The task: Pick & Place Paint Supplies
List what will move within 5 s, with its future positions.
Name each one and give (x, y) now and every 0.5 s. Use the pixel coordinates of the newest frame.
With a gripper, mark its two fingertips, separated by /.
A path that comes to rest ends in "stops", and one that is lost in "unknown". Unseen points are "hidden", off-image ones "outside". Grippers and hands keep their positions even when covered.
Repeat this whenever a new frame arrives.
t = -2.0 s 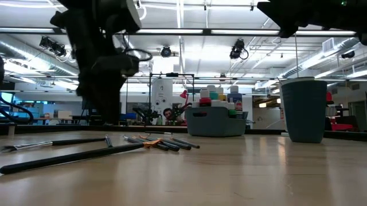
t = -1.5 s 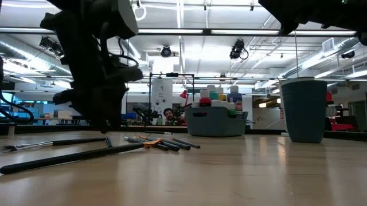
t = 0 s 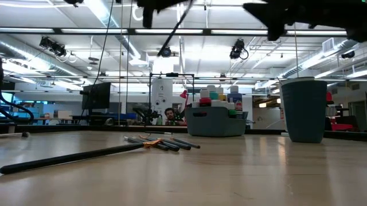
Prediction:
small black paintbrush: (175, 30) (177, 21) (181, 28) (212, 28) (247, 35) (275, 54) (283, 73) (290, 92) (294, 104) hidden hidden
robot's left gripper: outside outside outside outside outside outside (192, 13)/(193, 12) (183, 41)/(183, 40) (155, 88)/(156, 87) (64, 114)/(67, 116) (21, 130)/(22, 135)
robot's right gripper: outside/(242, 6) outside/(190, 9) (175, 7)/(176, 8) (191, 10)/(191, 11) (238, 24)/(238, 24) (266, 46)/(266, 46) (275, 78)/(275, 79) (267, 69)/(267, 71) outside/(256, 8) (259, 5)/(256, 14) (259, 11)/(256, 20)

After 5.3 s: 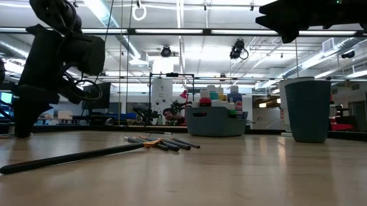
dark-bristled flat paintbrush: (14, 135) (95, 97) (148, 68) (158, 52) (168, 35) (196, 28) (231, 18) (255, 48) (278, 79) (302, 109) hidden
robot's left gripper: (11, 139)/(11, 142) (99, 119)/(99, 119) (174, 16)/(174, 16) (175, 0)/outside outside outside (173, 2)/outside (172, 2)/outside (172, 2)/outside (172, 9)/(172, 5) (155, 56)/(160, 53)
robot's right gripper: (259, 11)/(256, 21) (259, 8)/(256, 18) (244, 10)/(242, 22) (183, 8)/(185, 19) (158, 15)/(159, 17) (166, 13)/(166, 15) (216, 2)/(216, 2) (268, 34)/(268, 35) (273, 56)/(273, 58) (264, 3)/(262, 11) (254, 11)/(251, 19)

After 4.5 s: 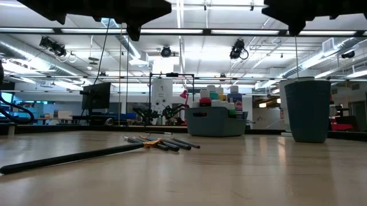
robot's left gripper: (172, 9)/(172, 5) (155, 56)/(160, 53) (162, 96)/(167, 96) (161, 90)/(161, 90) (156, 123)/(155, 124) (151, 133)/(148, 135) (151, 133)/(149, 135) (155, 122)/(159, 121) (157, 122)/(164, 122) (155, 129)/(162, 129) (152, 140)/(158, 141)
robot's right gripper: (264, 3)/(262, 11) (254, 11)/(251, 19) (251, 11)/(248, 18) (249, 14)/(247, 20) (246, 20)/(245, 25) (246, 20)/(245, 25) (248, 15)/(245, 21) (248, 14)/(245, 20) (251, 9)/(246, 17) stops

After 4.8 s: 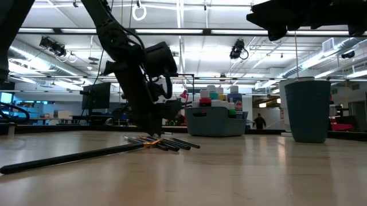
fine-tipped black paintbrush: (159, 133) (161, 122) (163, 111) (173, 103) (194, 95) (218, 75) (241, 54) (261, 51) (275, 73) (290, 95) (299, 108)
robot's left gripper: (152, 137)/(160, 137) (155, 143)/(156, 143) (143, 128)/(143, 128) (159, 100)/(159, 100) (168, 95)/(168, 95) (174, 90)/(175, 89) (171, 85)/(174, 85) (171, 89)/(173, 88) (173, 87)/(176, 86) (177, 87)/(179, 86) (175, 84)/(177, 80)
robot's right gripper: (252, 10)/(247, 18) (252, 10)/(247, 18) (252, 11)/(246, 20) (224, 42)/(221, 48) (190, 98)/(189, 96) (191, 103)/(191, 103) (216, 74)/(216, 74) (258, 46)/(258, 46) (272, 66)/(272, 67) (270, 47)/(271, 50) (256, 6)/(255, 10)

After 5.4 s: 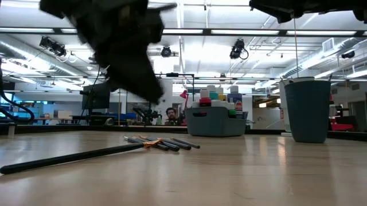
large orange-bristled paintbrush: (80, 156) (80, 156) (89, 149) (106, 126) (138, 77) (170, 28) (207, 14) (247, 22) (287, 30) (294, 75) (296, 101)
orange-bristled paintbrush: (157, 143) (157, 143) (162, 143) (165, 142) stops
robot's left gripper: (160, 101)/(164, 92) (148, 136)/(155, 133) (148, 151)/(153, 151) (156, 139)/(156, 139) (197, 11)/(197, 10) outside outside outside (190, 4)/(192, 2) (193, 6)/(195, 4) (169, 54)/(170, 54)
robot's right gripper: outside/(249, 4) outside outside outside (238, 4)/(234, 12) outside (179, 1)/(179, 6) (204, 7)/(204, 8) (284, 38)/(284, 39) (291, 72)/(290, 73) (278, 58)/(276, 60)

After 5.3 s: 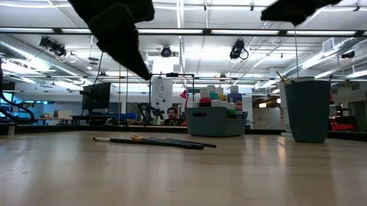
black paintbrush with silver ferrule: (147, 142) (147, 142) (149, 142) (150, 142) (170, 103) (204, 37) (217, 29) (218, 26) (227, 20) (254, 25) (284, 56)
thin black paintbrush: (186, 142) (186, 142) (187, 142) (189, 141) (193, 141) (199, 141) (204, 141) (210, 141) (218, 140) (227, 139) (235, 139)
robot's left gripper: (150, 78)/(150, 77) (100, 119)/(93, 119) (96, 141)/(88, 143) (94, 143)/(93, 143) (112, 125)/(111, 125) (173, 43)/(173, 43) (191, 13)/(191, 13) (200, 7)/(200, 8) (202, 7)/(201, 10) (196, 12)/(196, 15) (189, 28)/(189, 29)
robot's right gripper: (262, 15)/(261, 19) outside/(257, 2) (255, 3)/(253, 9) (253, 6)/(251, 12) (254, 1)/(250, 10) outside/(225, 12) (211, 22)/(208, 42) (207, 6)/(202, 27) (208, 9)/(207, 12) outside/(237, 1) (272, 54)/(272, 55)

